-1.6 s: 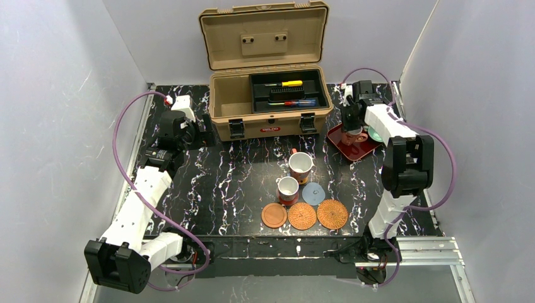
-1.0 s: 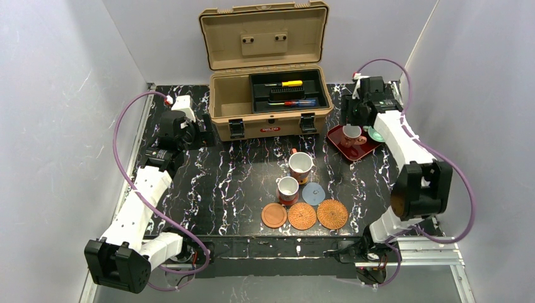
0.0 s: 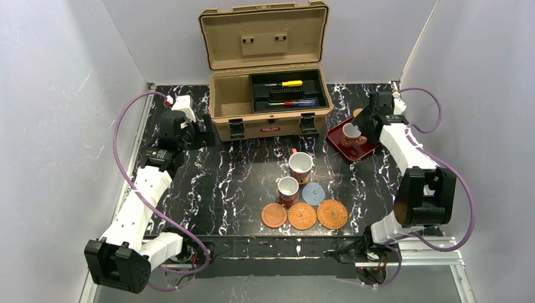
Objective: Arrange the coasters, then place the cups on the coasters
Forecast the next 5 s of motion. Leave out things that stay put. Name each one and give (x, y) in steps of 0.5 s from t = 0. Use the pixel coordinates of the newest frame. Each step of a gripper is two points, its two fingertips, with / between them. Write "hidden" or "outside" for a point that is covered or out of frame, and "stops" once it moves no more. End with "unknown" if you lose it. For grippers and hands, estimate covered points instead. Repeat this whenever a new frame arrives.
pink mug with white interior: (351, 135) (349, 134) (347, 134) (348, 135) (349, 136) (349, 136) (349, 136) (346, 140) (341, 147) (337, 160) (330, 170)
robot's right gripper: (356, 124)/(368, 135) (353, 131)/(360, 139) (354, 137)/(355, 138) (356, 129)/(358, 129) (349, 138)/(362, 137) (354, 127)/(369, 131) (356, 132)/(364, 135) (358, 137)/(358, 137) (361, 126)/(361, 126) (347, 160)/(347, 160) (338, 179)/(339, 179)

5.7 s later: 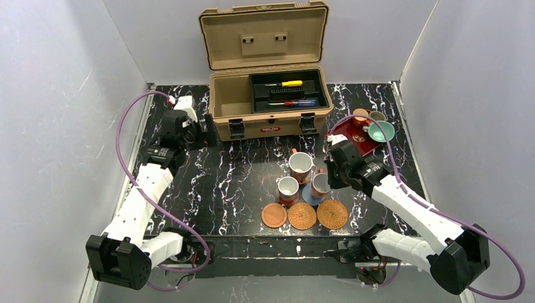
robot's right gripper: (330, 181)/(330, 181) (326, 182)/(326, 182) (325, 183)/(325, 182) (325, 183)/(325, 183) (325, 183)/(325, 183) (323, 183)/(327, 182) (321, 183)/(329, 181) (323, 182)/(326, 181) (322, 181)/(324, 180) (319, 178)/(333, 174) (313, 170)/(325, 170)

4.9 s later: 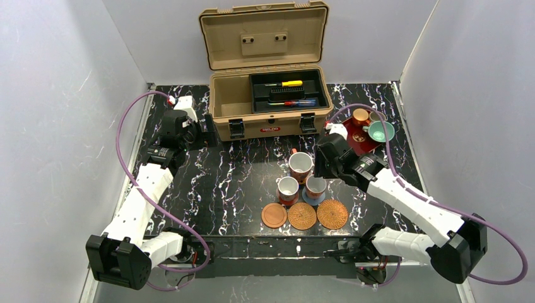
robot's right gripper: (314, 169)/(327, 169) (305, 176)/(316, 176) (305, 180)/(311, 180) (307, 181)/(309, 181) (310, 181)/(311, 181) (310, 183)/(312, 183) (309, 185)/(311, 185) (309, 184)/(310, 184) (308, 184)/(310, 184) (308, 184)/(310, 184) (306, 182)/(314, 182)

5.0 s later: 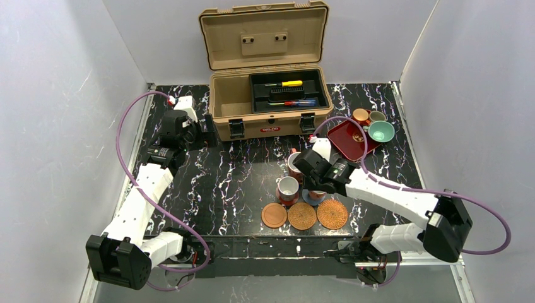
mint green cup: (380, 131) (380, 131) (380, 131) (380, 131) (380, 131) (380, 132) (377, 133) (374, 135) (373, 136) (373, 136) (369, 137)
robot's right gripper: (306, 182)/(314, 182) (308, 163)/(326, 163) (345, 140)/(364, 143) (372, 129)/(389, 133) (377, 124)/(394, 125) (379, 128)/(396, 127) (383, 129)/(391, 128) (377, 137)/(387, 137) (369, 128)/(384, 129) (361, 142)/(370, 142) (357, 140)/(359, 140)

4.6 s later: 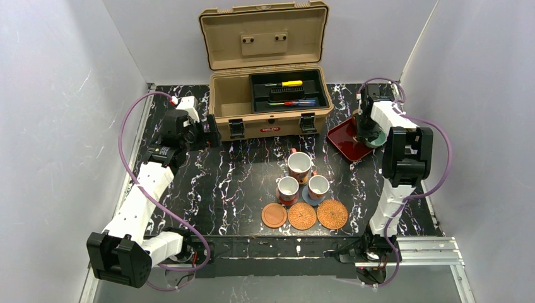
mint green cup: (373, 136) (368, 137) (362, 153) (357, 173) (352, 204) (343, 209) (340, 211) stops
robot's right gripper: (361, 142)/(368, 142) (356, 139)/(358, 139) (344, 135)/(346, 135) (341, 173)/(343, 173) (338, 202)/(340, 203) (329, 207)/(331, 207) (326, 208)/(328, 208) stops

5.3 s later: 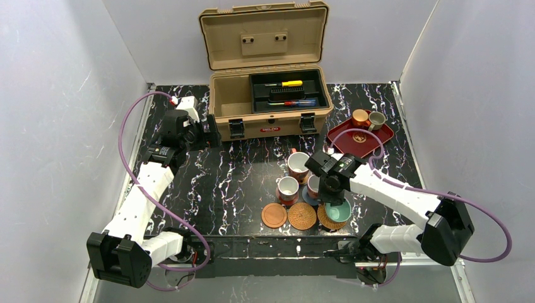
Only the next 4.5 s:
small grey-beige cup: (376, 121) (376, 121) (376, 121) (376, 121) (376, 121) (376, 121) (375, 121) (374, 120) (362, 122) (349, 124)
robot's right gripper: (323, 202)/(331, 204) (321, 190)/(332, 191) (339, 165)/(351, 168) (357, 127)/(370, 132) (379, 116)/(391, 125) (379, 117)/(388, 125) (381, 120)/(385, 124) (383, 122)/(384, 123) (398, 106)/(400, 108) (356, 123)/(358, 123)

